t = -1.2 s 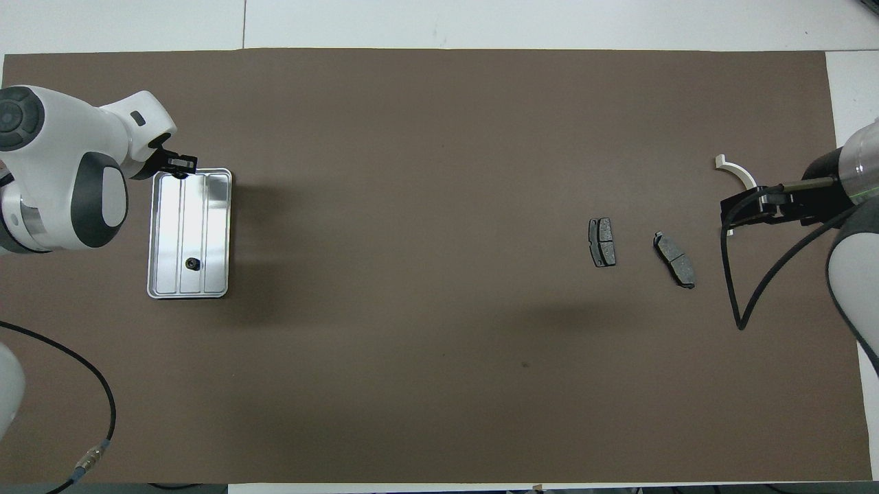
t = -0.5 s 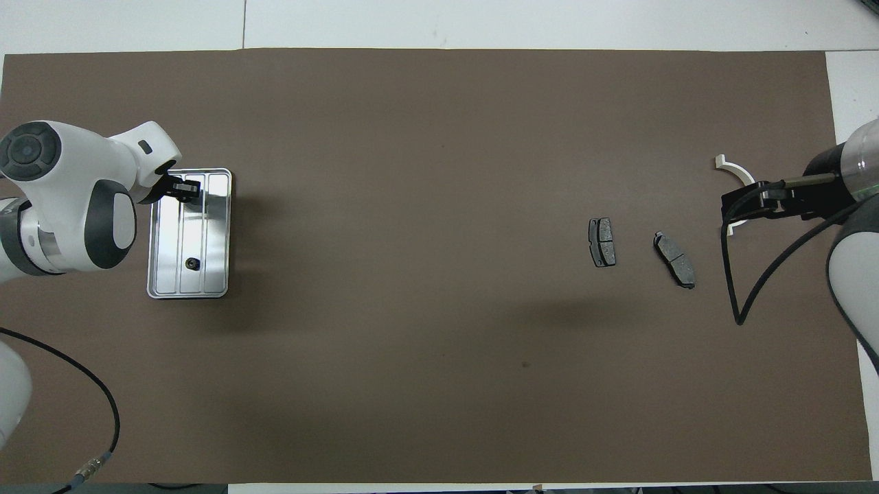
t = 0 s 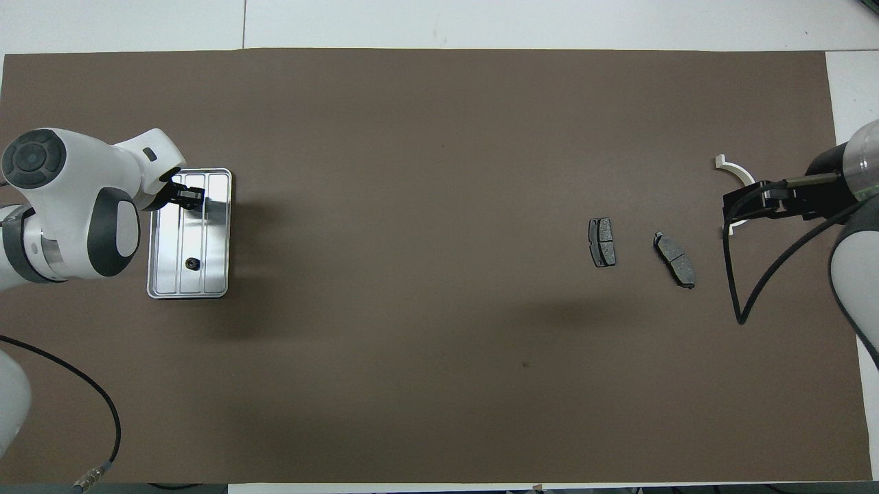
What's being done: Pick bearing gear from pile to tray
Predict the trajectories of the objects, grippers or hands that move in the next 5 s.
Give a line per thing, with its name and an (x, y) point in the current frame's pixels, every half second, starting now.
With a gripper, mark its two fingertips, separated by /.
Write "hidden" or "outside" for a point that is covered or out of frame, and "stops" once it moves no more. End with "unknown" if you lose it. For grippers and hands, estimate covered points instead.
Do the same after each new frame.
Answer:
robot's left gripper: (195, 197)/(177, 195) (196, 203)/(179, 201) (197, 207)/(180, 205) (203, 198)/(154, 191) (197, 155)/(143, 153) (145, 158)/(78, 163) (129, 207)/(56, 209) (124, 222)/(49, 223) (121, 217)/(45, 216) (128, 215)/(54, 212) (135, 213)/(63, 211)

